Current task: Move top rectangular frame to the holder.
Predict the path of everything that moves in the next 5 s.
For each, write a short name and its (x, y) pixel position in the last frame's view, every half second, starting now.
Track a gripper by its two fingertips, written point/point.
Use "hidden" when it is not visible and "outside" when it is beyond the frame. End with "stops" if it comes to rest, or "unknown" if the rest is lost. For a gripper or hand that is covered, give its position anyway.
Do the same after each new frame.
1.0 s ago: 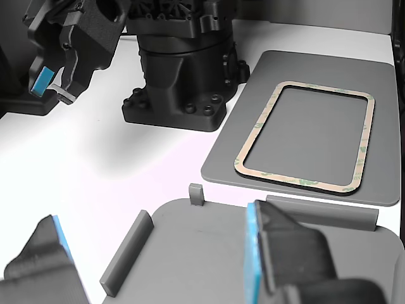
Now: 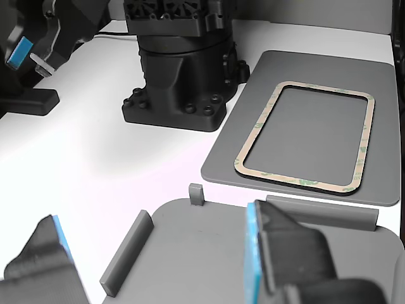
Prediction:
rectangular frame with beige tape: (311, 134) (311, 134) (311, 134) (311, 134) (311, 134) (311, 134) (311, 134) (311, 134) (320, 118) (330, 101) (341, 83)
right gripper: (11, 67)/(46, 75) (104, 41)/(164, 44) (248, 87)/(285, 78) (295, 128)/(317, 113) (314, 163)/(326, 145) (319, 181)/(326, 163) (315, 187)/(320, 173) (310, 193)/(315, 183) (314, 174)/(319, 165) (319, 155)/(324, 147) (314, 131)/(322, 124)

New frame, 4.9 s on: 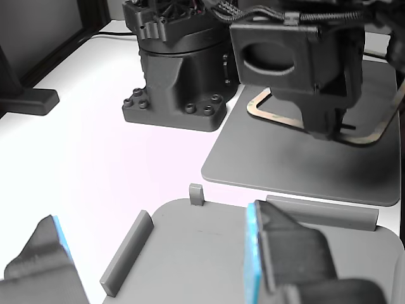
rectangular frame with beige tape: (338, 87) (354, 64) (310, 142) (278, 210) (264, 261) (262, 268) (261, 273) (261, 275) stops
right gripper: (322, 139)/(328, 132) (282, 96)/(297, 90) (175, 156)/(192, 157) (109, 212)/(127, 217) (104, 260)/(123, 269) (107, 266)/(125, 274) (102, 266)/(121, 276) (65, 240)/(99, 260) (29, 213)/(76, 244) (32, 171)/(73, 194) (35, 129)/(71, 145)

